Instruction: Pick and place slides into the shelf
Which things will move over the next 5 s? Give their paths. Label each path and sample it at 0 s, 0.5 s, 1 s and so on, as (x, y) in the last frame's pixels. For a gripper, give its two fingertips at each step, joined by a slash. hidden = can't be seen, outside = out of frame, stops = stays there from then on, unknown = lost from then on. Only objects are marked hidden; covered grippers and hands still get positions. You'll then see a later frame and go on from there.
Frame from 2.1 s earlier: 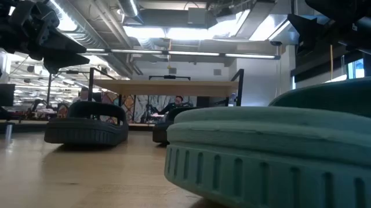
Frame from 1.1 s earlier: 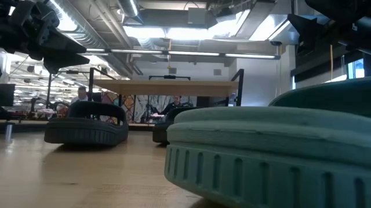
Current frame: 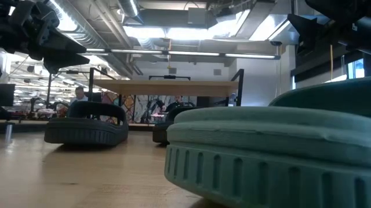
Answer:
robot's right gripper: outside/(288, 12) outside/(288, 12) (286, 17)/(278, 33) (283, 20)/(276, 37) (282, 22)/(276, 39) (280, 10)/(274, 28) outside (251, 63)/(250, 68) (257, 117)/(256, 116) (255, 116)/(254, 115) (255, 117)/(253, 115)

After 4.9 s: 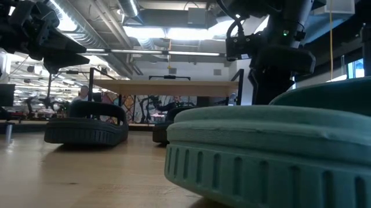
black slide sandal: hidden hidden hidden hidden hidden hidden hidden hidden hidden (252, 117) (240, 99)
robot's right gripper: (256, 117)/(254, 115) (254, 116)/(252, 115) (254, 116)/(251, 115) (247, 109)/(246, 105) (244, 107)/(244, 100) (246, 118)/(246, 108) (250, 126)/(251, 115) (249, 126)/(250, 115) (249, 124)/(249, 117) (249, 120)/(249, 119) (225, 53)/(225, 53)

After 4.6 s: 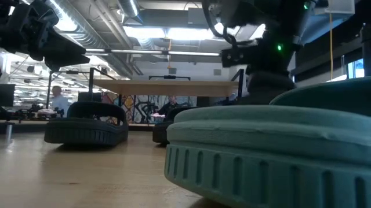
black slide sandal: (252, 117) (237, 94) (221, 71) (206, 49) (214, 63) (218, 72) stops
robot's right gripper: (249, 115)/(249, 115) (216, 32)/(216, 32) (206, 7)/(207, 7) (207, 48)/(207, 47) (214, 63)/(214, 63) (217, 70)/(217, 70) stops

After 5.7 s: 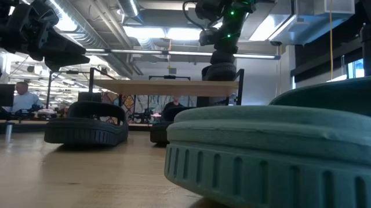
robot's right gripper: (218, 73)/(220, 69) (216, 75)/(217, 72) (215, 75)/(217, 71) (215, 75)/(216, 72) (212, 67)/(216, 62) (212, 50)/(216, 52) (200, 5)/(201, 17) outside (192, 52)/(194, 57) (189, 91)/(195, 88) (185, 97)/(191, 94)

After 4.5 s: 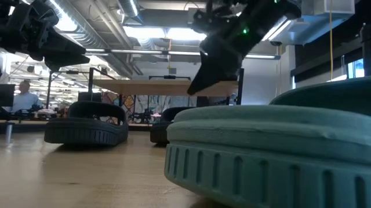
black slide sandal: (181, 127) (184, 127) (187, 127) (190, 128) (189, 125) (188, 123) (170, 64) (153, 4) (173, 10) (180, 22) (183, 42)
robot's right gripper: (189, 91)/(195, 88) (185, 97)/(191, 94) (184, 119)/(191, 111) (186, 117)/(193, 109) (188, 116)/(193, 112) (187, 111)/(187, 110) (162, 57)/(162, 57) outside (180, 9)/(180, 9) (185, 22)/(185, 22) (188, 52)/(188, 52)

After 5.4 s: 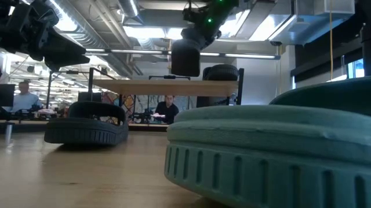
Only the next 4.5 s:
black slide sandal: (186, 58) (187, 69) (188, 71) (190, 72) stops
robot's right gripper: (189, 55)/(189, 55) (190, 68)/(190, 68) (190, 69)/(190, 68) (192, 72)/(193, 70) (191, 74)/(196, 70) (191, 72)/(197, 67) (192, 58)/(198, 55) (186, 4)/(190, 11) outside/(176, 8) (143, 23)/(149, 30)

